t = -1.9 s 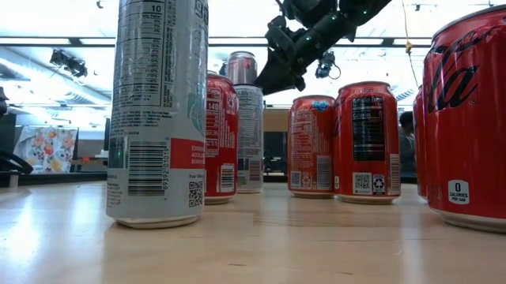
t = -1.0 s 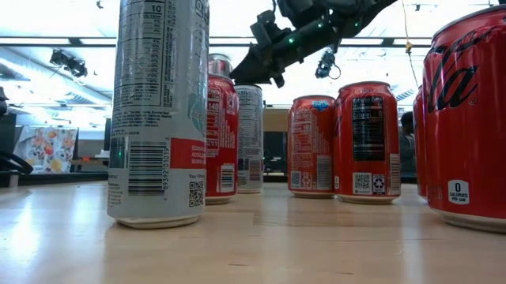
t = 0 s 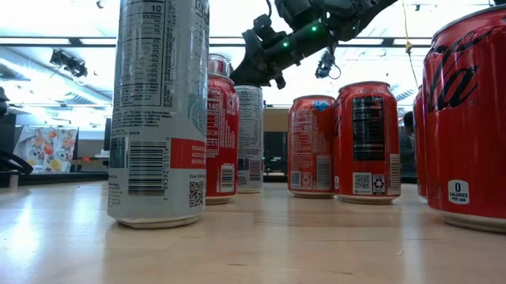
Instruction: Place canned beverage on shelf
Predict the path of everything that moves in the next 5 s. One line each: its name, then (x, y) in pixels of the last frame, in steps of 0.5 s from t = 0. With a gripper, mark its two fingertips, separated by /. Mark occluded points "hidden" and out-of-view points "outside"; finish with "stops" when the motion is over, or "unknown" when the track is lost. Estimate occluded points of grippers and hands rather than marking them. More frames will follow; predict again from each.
silver Diet Coke can: (215, 81) (213, 82) (211, 82) (209, 82) (209, 82) (208, 82) (207, 81) (202, 80) stops
robot's left gripper: (174, 47)/(180, 42) (168, 53)/(175, 50) (170, 67)/(177, 64) (179, 86)/(188, 83) (179, 86)/(188, 83) (183, 83)/(192, 79) (181, 82)/(189, 77) (175, 76)/(183, 72) (174, 64)/(182, 59) (170, 36)/(177, 30) (170, 34)/(178, 27)
robot's right gripper: (230, 80)/(236, 85) (226, 85)/(231, 89) (232, 81)/(238, 84) (234, 80)/(240, 83) (230, 82)/(236, 85) (226, 79)/(232, 83) (223, 75)/(228, 80) (221, 74)/(227, 79) (221, 75)/(226, 80) (234, 62)/(237, 68) (235, 55)/(235, 69)

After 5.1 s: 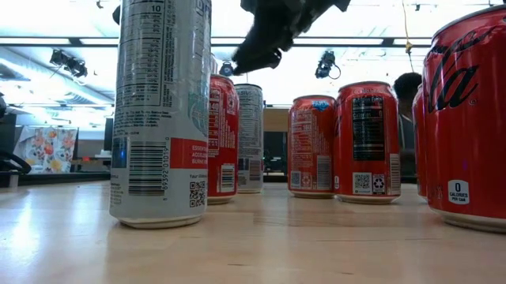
tall slim white can: (246, 139) (246, 139) (246, 139) (240, 114) (230, 65) (237, 72) (245, 79) (248, 82) stops
robot's left gripper: (170, 34)/(178, 27) (169, 19)/(177, 10) (165, 21)/(172, 13) (166, 20)/(173, 11) (172, 13)/(178, 2) stops
robot's right gripper: (234, 60)/(235, 73) (229, 79)/(231, 88) (235, 106)/(235, 112) (236, 102)/(236, 108) (226, 20)/(227, 34) (238, 42)/(243, 49) (240, 67)/(246, 72) (241, 67)/(247, 74) (238, 63)/(245, 71) (239, 54)/(246, 63) (269, 57)/(276, 63)

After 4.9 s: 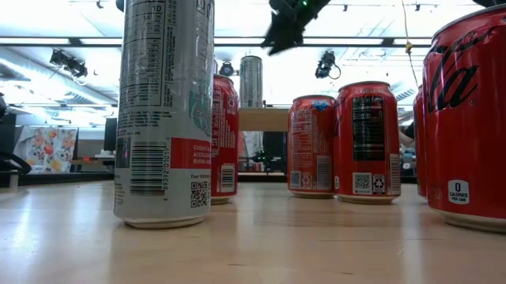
tall white can with red stripe: (165, 101) (165, 101) (165, 101) (165, 101) (165, 101) (165, 101) (165, 101) (165, 101) (165, 101) (165, 98) (174, 82)
robot's left gripper: (172, 14)/(178, 3) (172, 14)/(178, 3) (172, 14)/(178, 3) (175, 8)/outside outside outside outside outside outside (197, 43)/outside (201, 46)/outside
robot's right gripper: (262, 48)/(269, 56) (267, 87)/(273, 91) (261, 94)/(267, 99) (275, 89)/(280, 96) (271, 18)/(273, 33) outside outside outside outside outside outside

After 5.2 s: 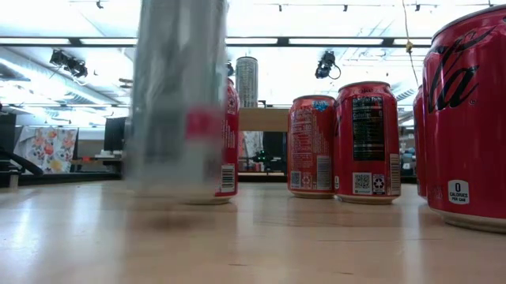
tall white can with red stripe: (178, 76) (265, 10) (281, 22) (257, 49) (243, 62) (242, 72) stops
robot's left gripper: (209, 31)/outside outside (273, 6)/outside (253, 35)/(258, 19) (240, 49)/(245, 36) (242, 60)/(246, 47) (244, 60)/(250, 46) (246, 49)/(253, 34) (254, 5)/outside outside outside
robot's right gripper: outside outside outside outside outside outside outside outside outside (310, 17)/(312, 37) (288, 81)/(296, 96)

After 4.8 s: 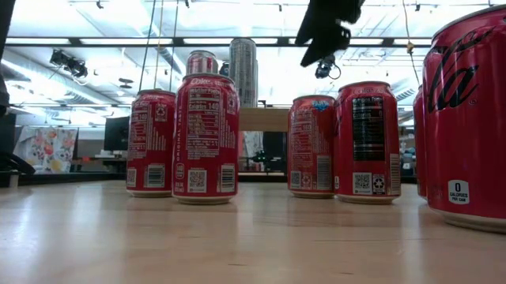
orange Fanta can: (312, 147) (314, 147) (315, 147) (313, 124) (304, 83) (296, 53) (293, 67) (290, 80) (289, 87) stops
robot's left gripper: outside outside outside outside outside outside outside outside outside outside (233, 1)/outside
robot's right gripper: (297, 47)/(302, 68) (290, 101)/(300, 117) (305, 141)/(312, 151) (298, 99)/(306, 115) (293, 17)/(302, 40) (281, 51)/(290, 62) (278, 77)/(284, 86) (280, 77)/(285, 87) (286, 85)/(290, 95) (285, 86)/(289, 95) (283, 70)/(288, 80)

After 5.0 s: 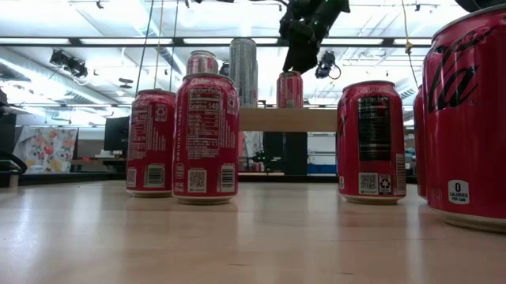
robot's left gripper: (233, 1)/outside outside (217, 1)/outside (214, 1)/outside (213, 3)/outside (213, 3)/outside (211, 5)/outside outside outside outside outside
robot's right gripper: (283, 70)/(288, 80) (291, 58)/(297, 69) (292, 59)/(300, 73) (288, 72)/(296, 92) (281, 68)/(287, 93) (277, 64)/(282, 90) (292, 54)/(298, 74) (317, 41)/(324, 57) (353, 8)/(356, 32) (447, 32)/(413, 60) (471, 76)/(419, 93)

